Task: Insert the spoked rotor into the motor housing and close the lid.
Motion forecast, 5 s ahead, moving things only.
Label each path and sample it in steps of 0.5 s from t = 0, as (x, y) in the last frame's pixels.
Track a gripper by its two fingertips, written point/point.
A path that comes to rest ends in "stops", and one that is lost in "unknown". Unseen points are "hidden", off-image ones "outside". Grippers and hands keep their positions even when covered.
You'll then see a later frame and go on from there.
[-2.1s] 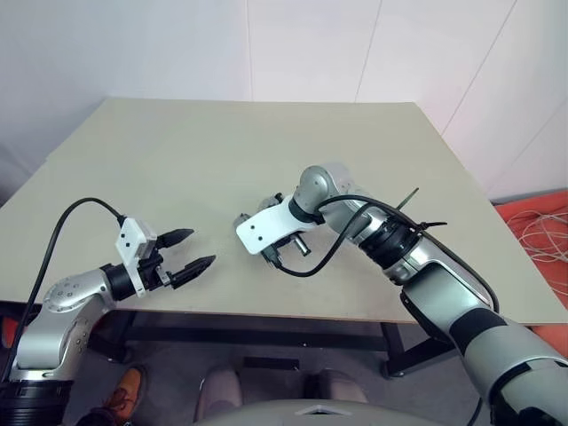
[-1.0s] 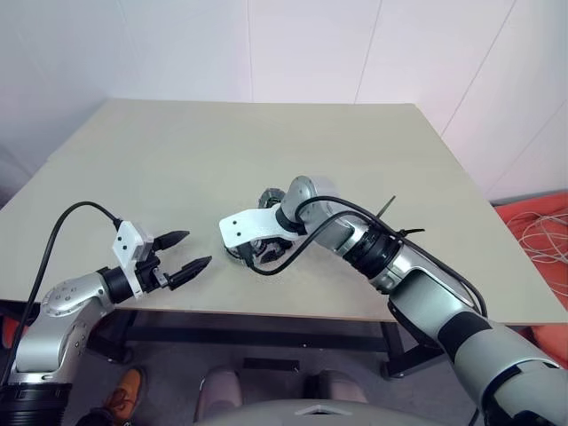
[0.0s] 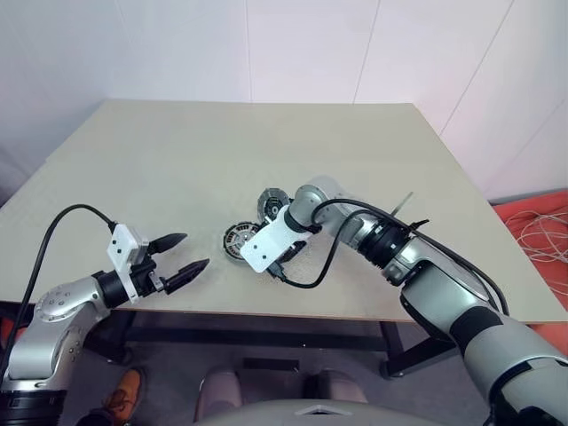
spoked rotor: (242, 240) (247, 233) (250, 231) (252, 230) (248, 231) (245, 231) (243, 236) stops
round gray motor housing: (243, 242) (248, 236) (251, 234) (253, 233) (249, 234) (245, 235) (243, 240) stops
round gray motor lid: (274, 205) hidden hidden hidden hidden hidden (280, 217) (280, 217) (277, 216) (263, 218) (247, 226)
left gripper: (187, 235)/(209, 259) (186, 235)/(209, 259) (188, 232)/(211, 256) (191, 230)/(212, 254) (192, 230)/(214, 254) (192, 230)/(215, 254) (194, 228)/(216, 252) (185, 228)/(208, 251) (171, 227)/(195, 250) (171, 225)/(196, 248) (174, 225)/(199, 248)
right gripper: (257, 225)/(275, 261) (256, 234)/(264, 247) (257, 233)/(265, 245) (257, 231)/(266, 244) (252, 231)/(261, 245) (248, 228)/(260, 251) (246, 166)/(249, 204) (282, 125)/(267, 152) (309, 202)/(304, 208) (264, 215)/(261, 219) (240, 219)/(237, 222)

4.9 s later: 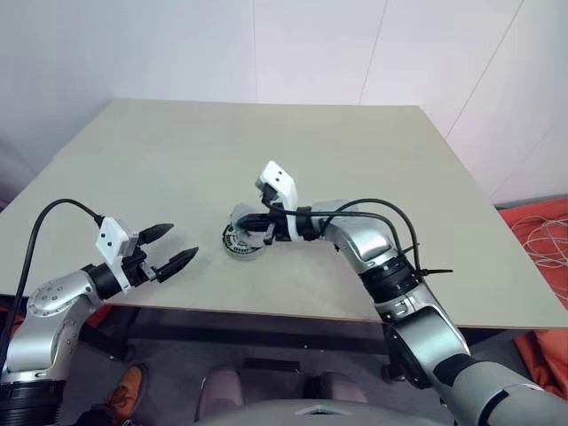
left gripper: (174, 225)/(199, 248) (176, 225)/(201, 248) (179, 226)/(203, 248) (181, 227)/(205, 249) (180, 228)/(205, 251) (180, 228)/(204, 250) (180, 227)/(205, 249) (179, 227)/(204, 249) (179, 227)/(204, 249) (176, 240)/(200, 263) (173, 253)/(196, 275)
right gripper: (239, 220)/(236, 224) (245, 214)/(243, 218) (252, 208)/(249, 211) (238, 224)/(235, 228) (236, 226)/(233, 230) (241, 215)/(235, 230) (243, 210)/(234, 240) (241, 215)/(234, 242) stops

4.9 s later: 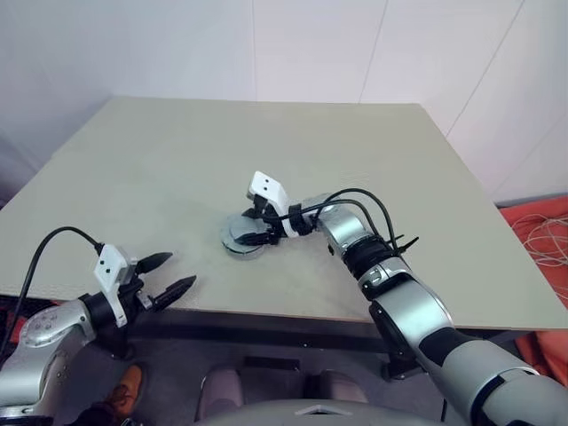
left gripper: (172, 254)/(196, 276) (175, 248)/(198, 271) (176, 243)/(200, 266) (177, 243)/(201, 266) (179, 244)/(203, 267) (181, 242)/(204, 266) (184, 234)/(208, 257) (187, 226)/(211, 248) (210, 225)/(224, 238) (234, 229)/(237, 232) (235, 229)/(237, 232)
right gripper: (241, 214)/(234, 241) (242, 216)/(235, 242) (242, 217)/(236, 244) (243, 219)/(237, 247) (243, 219)/(237, 246) (243, 219)/(236, 245) (244, 220)/(237, 246) (245, 220)/(238, 247) (246, 221)/(239, 247) (247, 221)/(240, 248) (254, 217)/(246, 246)

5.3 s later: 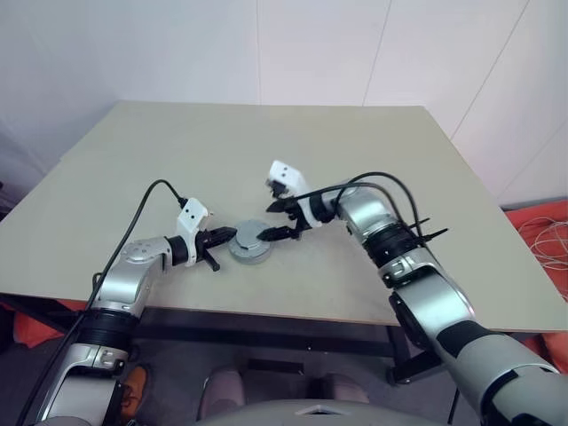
round gray motor housing: (250, 243) (252, 243) (253, 243) (252, 243) (251, 241) (251, 236) (252, 222) (249, 210) (243, 208) (239, 210) (236, 210)
round gray motor lid: (250, 239) (252, 239) (253, 239) (252, 238) (251, 237) (251, 231) (252, 217) (249, 206) (243, 205) (239, 208) (236, 208)
left gripper: (235, 229)/(238, 232) (237, 228)/(239, 231) (237, 228)/(240, 231) (235, 229)/(238, 231) (233, 229)/(236, 232) (218, 220)/(220, 223) (201, 205)/(201, 209) (214, 204)/(211, 214) (228, 201)/(224, 219) stops
right gripper: (265, 210)/(257, 237) (282, 221)/(292, 241) (275, 228)/(288, 249) (264, 234)/(276, 252) (261, 237)/(270, 250) (265, 233)/(270, 243) (267, 221)/(271, 230) (266, 210)/(271, 220) (262, 209)/(267, 219) (259, 211)/(264, 221) (257, 211)/(262, 220)

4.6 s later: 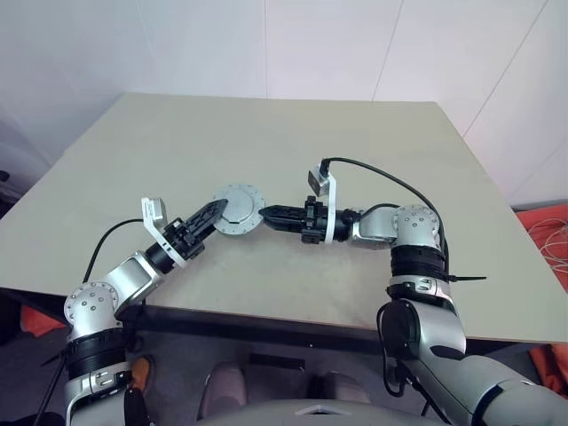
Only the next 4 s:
round gray motor housing: (238, 210) (236, 209) (233, 205) (193, 196) (155, 195) (156, 202) (156, 203) (156, 204) (149, 208)
round gray motor lid: (238, 209) (236, 208) (233, 203) (193, 193) (155, 190) (155, 198) (155, 199) (155, 201) (148, 204)
left gripper: (228, 200)/(222, 218) (225, 198)/(220, 217) (220, 194)/(216, 213) (179, 186)/(180, 203) (139, 187)/(146, 200) (136, 186)/(147, 209) (132, 212)/(154, 207) (188, 200)/(227, 208) (194, 195)/(221, 217)
right gripper: (258, 211)/(264, 221) (257, 210)/(262, 220) (268, 208)/(276, 225) (274, 209)/(284, 224) (275, 211)/(286, 219) (274, 213)/(284, 220) (275, 217)/(283, 222) (304, 213)/(322, 201) (328, 229)/(344, 210)

